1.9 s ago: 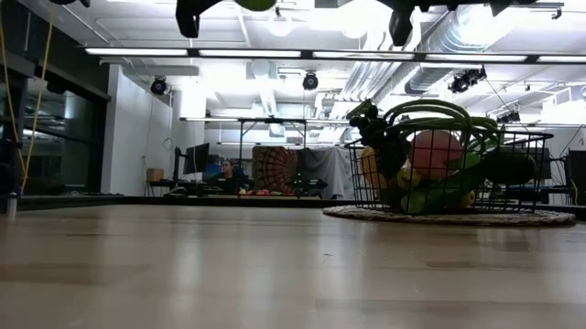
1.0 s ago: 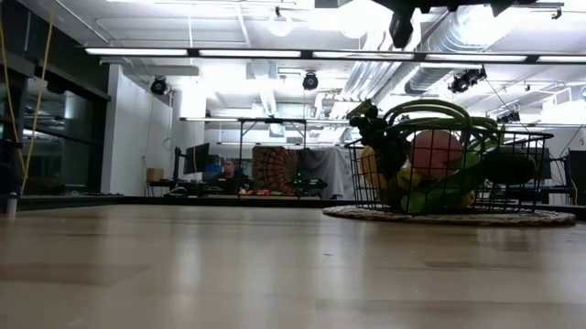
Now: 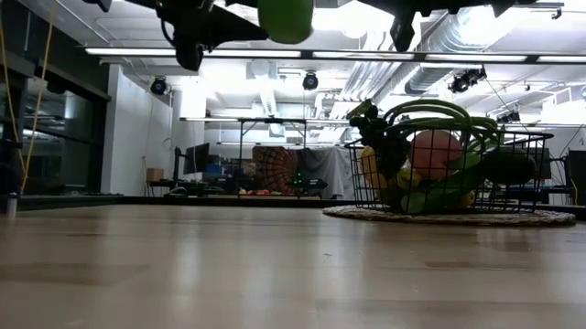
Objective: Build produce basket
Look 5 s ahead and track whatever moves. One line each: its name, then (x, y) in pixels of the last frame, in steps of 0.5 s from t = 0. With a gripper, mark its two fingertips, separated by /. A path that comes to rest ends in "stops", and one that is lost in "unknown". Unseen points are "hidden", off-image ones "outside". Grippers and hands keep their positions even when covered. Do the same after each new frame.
green apple: (286, 16) (294, 4) hidden hidden (227, 187) (211, 189) (214, 189) (214, 189) (221, 167) (244, 111) hidden
robot's left gripper: (266, 33)/(272, 8) (276, 26)/outside outside (272, 5)/outside (257, 52)/(267, 36) (223, 108)/(231, 83) (217, 150)/(219, 134) (222, 177)/(227, 169) (220, 181)/(222, 177) (242, 117)/(246, 105) outside

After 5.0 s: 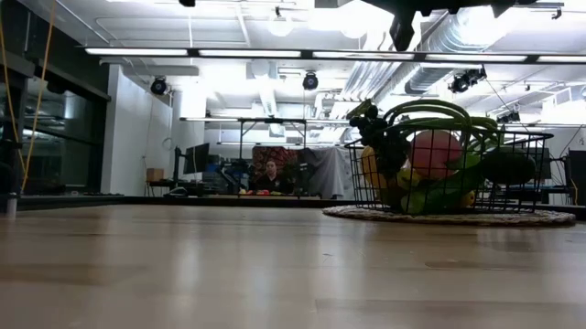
green apple: hidden hidden hidden (393, 58) (405, 77) (417, 120) (420, 131) stops
robot's left gripper: outside outside outside (358, 47)/(372, 31) (395, 67)/(414, 57) (392, 74)/(417, 58) (316, 8)/outside outside outside outside (144, 2)/(144, 2)

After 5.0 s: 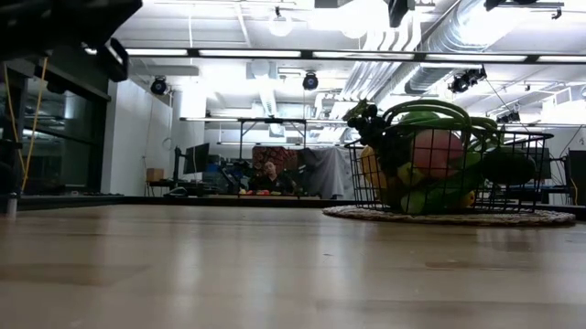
robot's left gripper: (144, 2)/(144, 2) (133, 30)/(133, 30) (124, 50)/(124, 50) stops
robot's right gripper: outside outside outside outside (473, 7)/(473, 7) (455, 70)/(455, 70) (456, 89)/(456, 89) stops

